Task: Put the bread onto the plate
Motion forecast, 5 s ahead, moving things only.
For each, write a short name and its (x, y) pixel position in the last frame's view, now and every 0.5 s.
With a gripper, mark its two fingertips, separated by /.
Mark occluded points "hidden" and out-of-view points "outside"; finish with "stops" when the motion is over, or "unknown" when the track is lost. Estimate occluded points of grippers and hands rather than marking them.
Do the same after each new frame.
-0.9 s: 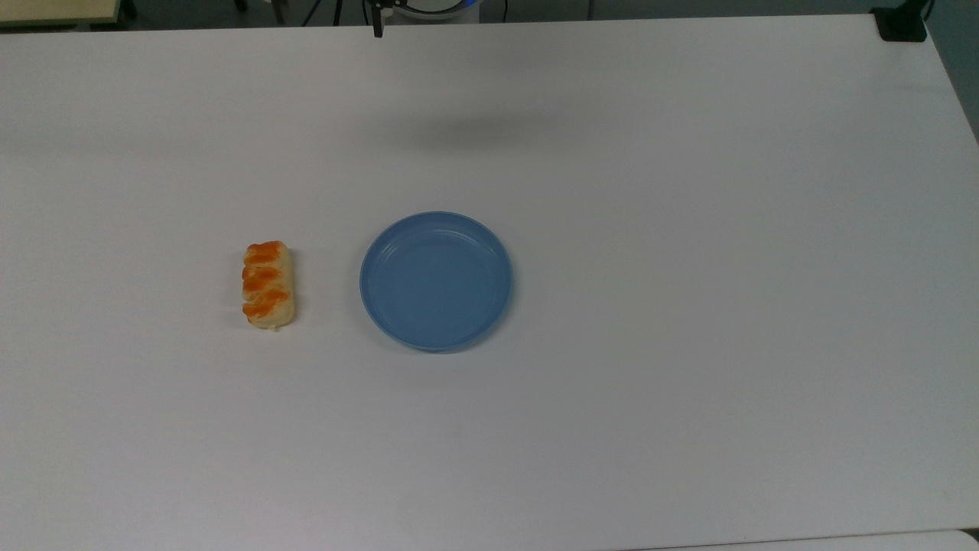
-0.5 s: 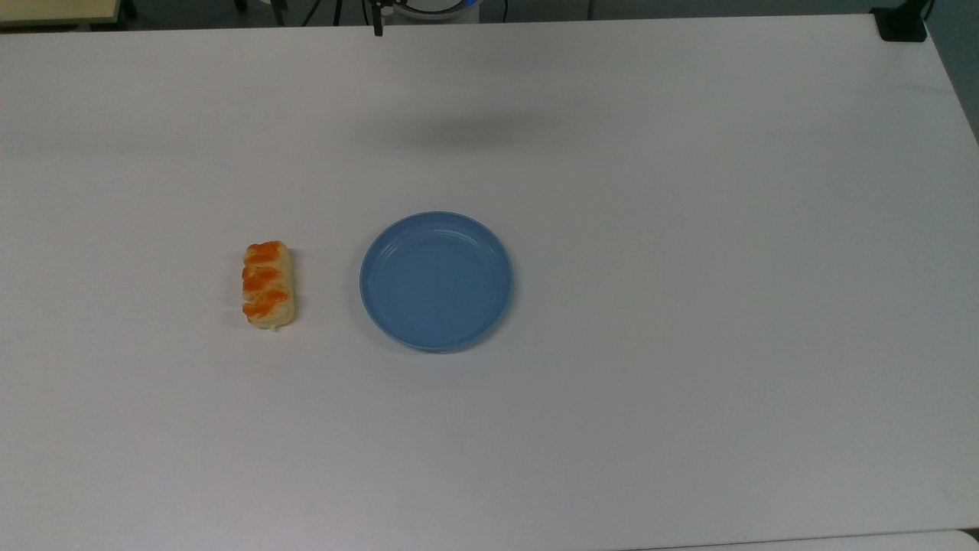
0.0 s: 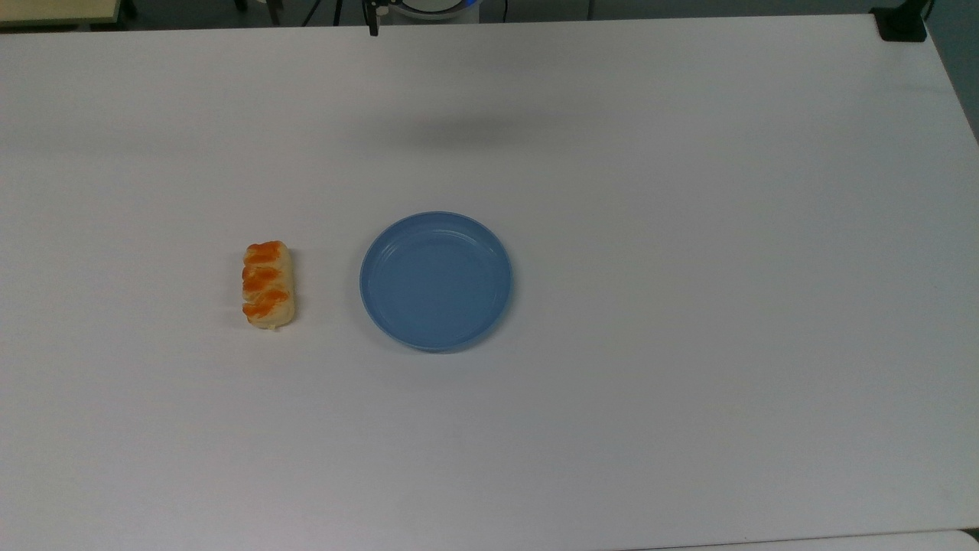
golden bread loaf: (268, 285) (268, 285) (268, 285) (268, 285) (268, 285) (268, 285) (268, 285) (268, 285) (260, 285) (262, 290) (364, 271)
gripper: (283, 21)/(370, 30) (257, 23)/(345, 29) (216, 62)/(301, 66) (188, 110)/(270, 115) (166, 167)/(244, 173) (148, 196)/(223, 202) (165, 229)/(236, 234) (222, 253)/(290, 261) (240, 286)/(297, 295) (252, 294)/(280, 298) (352, 268)/(382, 269)

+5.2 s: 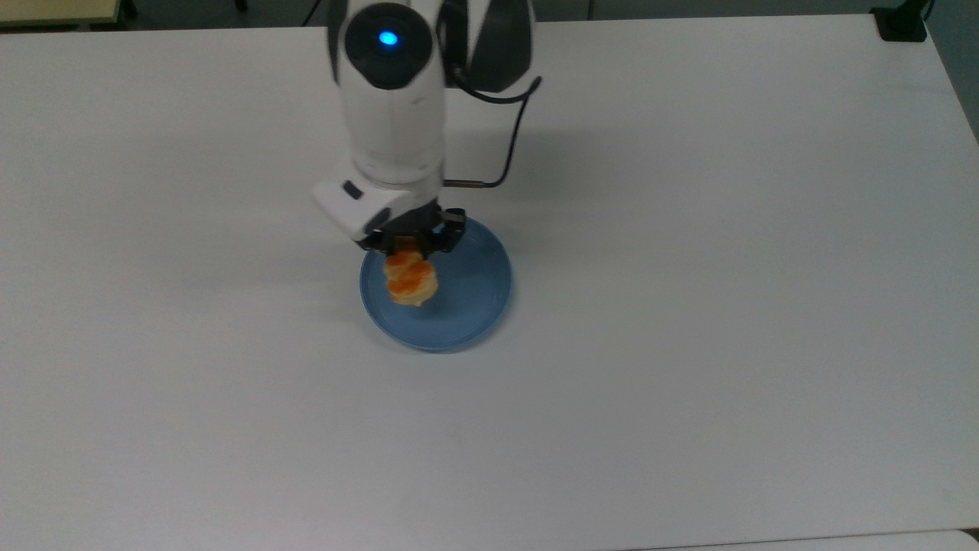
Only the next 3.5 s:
golden bread loaf: (408, 262) (432, 274) stops
gripper: (399, 266)/(429, 267) (426, 281)/(459, 282) (411, 281)/(465, 283) (397, 274)/(467, 277) (381, 200)/(458, 206) (364, 87)/(448, 94) (361, 56)/(446, 63) (360, 54)/(444, 62)

